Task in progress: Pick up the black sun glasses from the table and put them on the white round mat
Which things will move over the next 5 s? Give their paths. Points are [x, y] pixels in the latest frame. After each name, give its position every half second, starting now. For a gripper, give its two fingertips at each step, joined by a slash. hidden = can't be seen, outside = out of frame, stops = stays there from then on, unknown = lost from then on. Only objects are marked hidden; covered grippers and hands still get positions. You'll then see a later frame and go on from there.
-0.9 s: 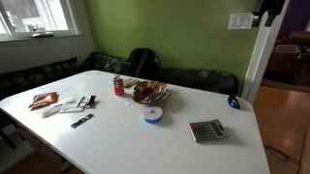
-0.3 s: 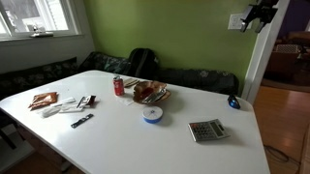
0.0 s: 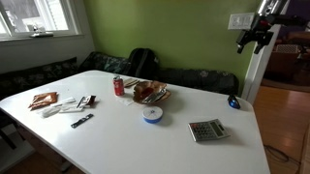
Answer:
black sunglasses with blue lenses: [234, 102] [234, 102] [234, 102] [234, 102] [233, 102] [227, 100] [223, 100] [222, 100] [202, 101] [180, 102] [176, 102]
gripper: [255, 54]/[240, 54] [255, 69]/[239, 68] [255, 79]/[238, 78] [243, 93]/[227, 93] [230, 101]/[222, 101] [225, 100]/[223, 100] [220, 99]/[218, 99] [220, 99]/[218, 99] [199, 101]/[197, 102] [178, 101]/[176, 102] [172, 103]/[171, 104]

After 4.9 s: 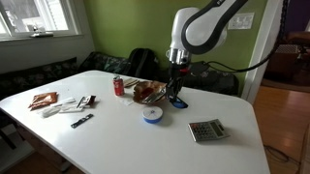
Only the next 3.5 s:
black sunglasses with blue lenses: [177, 102] [170, 102] [162, 103] [156, 104] [155, 108] [154, 112] [153, 116] [152, 119]
gripper: [173, 101]/[172, 102] [174, 108]/[174, 109] [165, 100]/[165, 101] [157, 105]/[157, 106] [155, 110]/[156, 112] [156, 112]/[156, 114] [153, 110]/[154, 116] [146, 100]/[153, 111]

